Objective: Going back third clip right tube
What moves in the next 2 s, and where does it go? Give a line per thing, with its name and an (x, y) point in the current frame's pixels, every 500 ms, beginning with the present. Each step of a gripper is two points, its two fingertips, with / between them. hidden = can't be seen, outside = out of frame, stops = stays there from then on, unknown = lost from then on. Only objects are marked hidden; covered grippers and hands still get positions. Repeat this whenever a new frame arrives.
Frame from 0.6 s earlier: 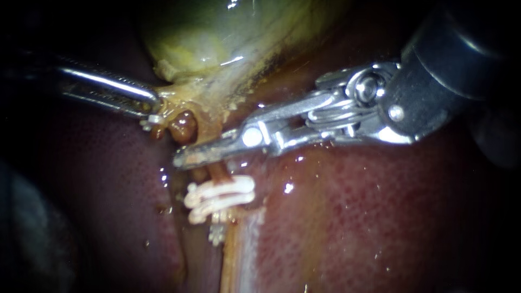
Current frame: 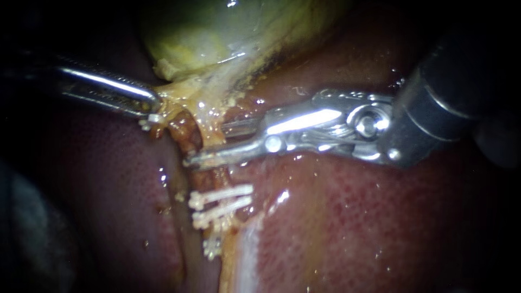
white surgical clip: (217, 153) (215, 156) (218, 158) (229, 164) (241, 169)
green gallbladder: (234, 41) (233, 41) (236, 43) (243, 49) (248, 54)
left gripper: (164, 100)/(157, 116) (160, 100)/(154, 116) (163, 104)/(156, 119) (180, 111)/(173, 127) (198, 116)/(190, 133)
right gripper: (204, 133)/(186, 163) (244, 125)/(245, 180) (297, 133)/(302, 191) (318, 131)/(323, 188) (319, 132)/(324, 190)

